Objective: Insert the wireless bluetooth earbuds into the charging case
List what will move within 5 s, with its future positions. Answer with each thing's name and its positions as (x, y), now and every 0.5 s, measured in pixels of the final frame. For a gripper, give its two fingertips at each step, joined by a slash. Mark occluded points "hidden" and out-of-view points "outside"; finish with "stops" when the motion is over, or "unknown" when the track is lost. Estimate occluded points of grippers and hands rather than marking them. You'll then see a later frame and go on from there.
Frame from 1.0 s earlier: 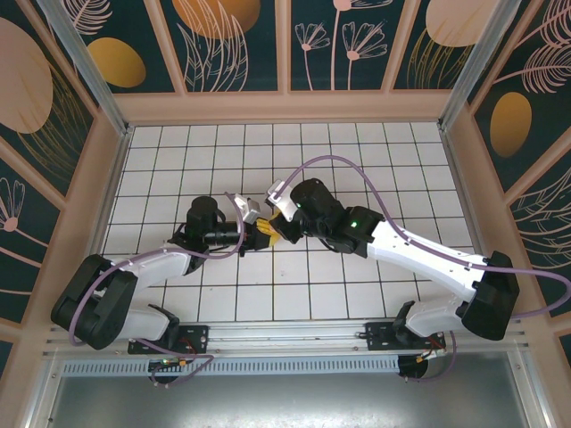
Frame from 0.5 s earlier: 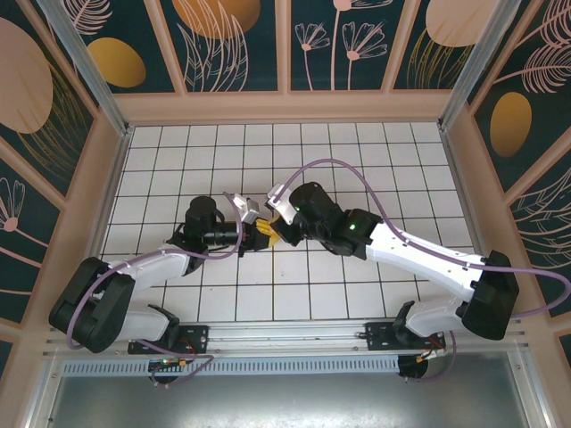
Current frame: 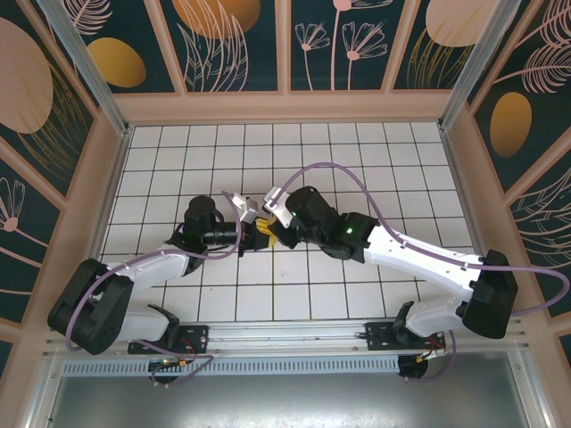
round pink charging case: hidden hidden hidden (276, 227) (277, 228) (286, 227) (313, 230) (327, 233) hidden hidden (322, 232)
robot's left gripper: (278, 231)/(279, 234) (278, 231)/(279, 235) (278, 231)/(278, 234) (279, 231)/(279, 235) (278, 231)/(279, 234) (279, 227)/(279, 231) (315, 235)/(316, 237) (327, 235)/(329, 236) (323, 236)/(328, 237) (313, 232)/(326, 233) (234, 197)/(263, 195)
robot's right gripper: (272, 222)/(276, 218) (270, 226)/(276, 218) (270, 222)/(281, 208) (281, 212)/(292, 203) (274, 222)/(282, 217) (293, 215)/(298, 211) (341, 209)/(350, 213) (350, 218)/(360, 222) (353, 222)/(362, 226) (354, 222)/(364, 226) (362, 204)/(388, 212)

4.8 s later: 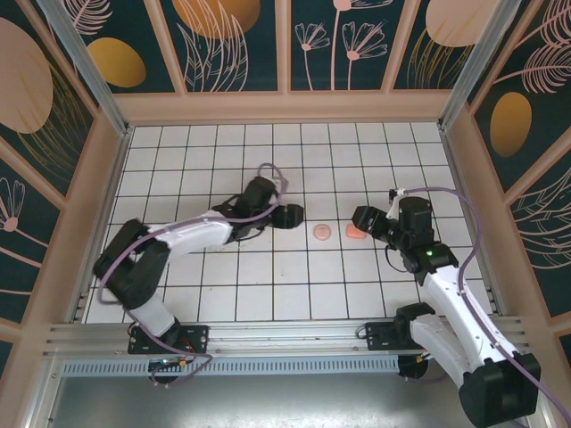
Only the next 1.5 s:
robot's left gripper: (282, 211)/(301, 213) (160, 201)/(192, 190) (135, 224)/(166, 209) (144, 201)/(176, 193)
robot's right gripper: (356, 213)/(372, 219) (389, 201)/(418, 209) (392, 193)/(422, 198) (376, 199)/(405, 199)

